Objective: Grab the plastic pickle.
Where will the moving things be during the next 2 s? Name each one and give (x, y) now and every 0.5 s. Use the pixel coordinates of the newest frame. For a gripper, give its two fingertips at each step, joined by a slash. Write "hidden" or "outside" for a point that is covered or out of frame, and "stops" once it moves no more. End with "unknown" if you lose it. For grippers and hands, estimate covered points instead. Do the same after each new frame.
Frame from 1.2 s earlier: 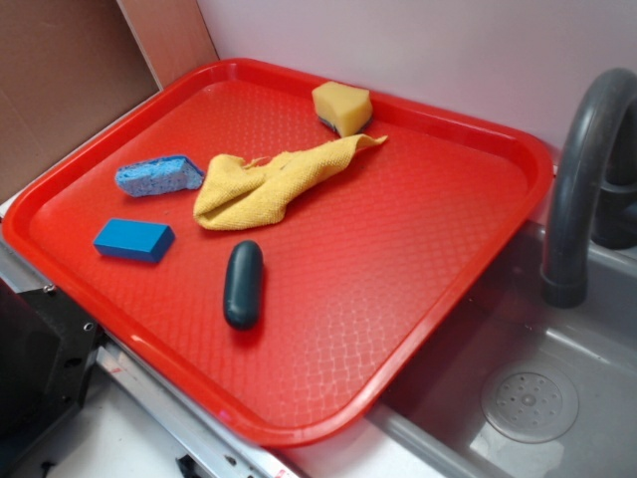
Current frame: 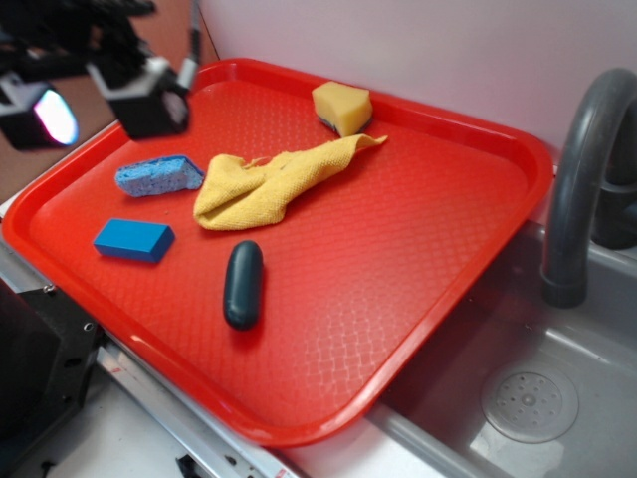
dark green plastic pickle: (243, 285) (242, 285) (239, 288) (232, 274) (196, 193)
robot's right gripper: (75, 140)/(166, 128) (204, 229)/(285, 238) (207, 289)/(281, 308) (228, 295)/(285, 307) (206, 242)/(247, 249)

